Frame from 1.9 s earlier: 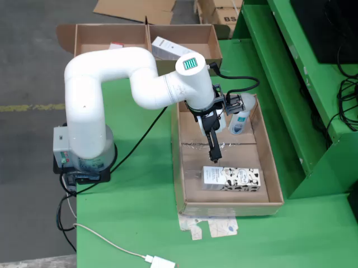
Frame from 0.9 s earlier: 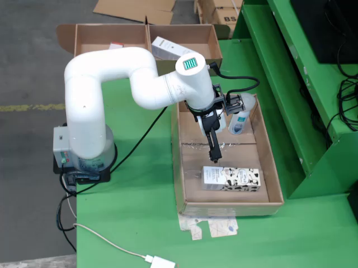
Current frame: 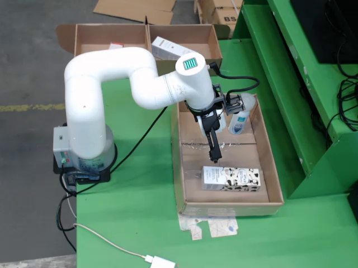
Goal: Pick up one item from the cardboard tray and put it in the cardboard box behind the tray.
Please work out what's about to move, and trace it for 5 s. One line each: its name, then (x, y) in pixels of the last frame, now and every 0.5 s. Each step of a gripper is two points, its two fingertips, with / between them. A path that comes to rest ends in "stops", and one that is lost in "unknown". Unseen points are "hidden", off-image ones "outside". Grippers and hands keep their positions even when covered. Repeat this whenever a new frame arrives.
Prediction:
black two-finger gripper: (215, 162)/(211, 132) (215, 162)/(211, 132) (216, 162)/(212, 132) (217, 161)/(213, 131) (221, 161)/(217, 130) (220, 168)/(216, 138) (226, 175)/(223, 144) (268, 179)/(260, 148) (288, 170)/(277, 139) (283, 157)/(273, 127) (268, 147)/(259, 117)

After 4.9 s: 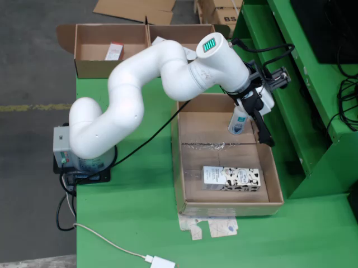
black two-finger gripper: (272, 145)/(262, 116) (254, 154)/(248, 125) (236, 164)/(233, 134) (282, 170)/(272, 140) (284, 175)/(274, 145) (271, 173)/(263, 143) (254, 173)/(248, 142) (249, 176)/(244, 146) (248, 181)/(243, 151) (250, 188)/(245, 158) (255, 194)/(249, 164)

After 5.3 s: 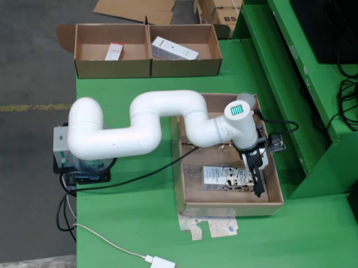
black two-finger gripper: (259, 196)/(253, 166) (262, 202)/(256, 171) (264, 202)/(257, 171) (266, 203)/(258, 172) (261, 200)/(255, 169) (251, 193)/(246, 163) (247, 189)/(243, 159) (247, 188)/(243, 159) (246, 186)/(243, 161) (245, 183)/(242, 163) (245, 182)/(242, 164)

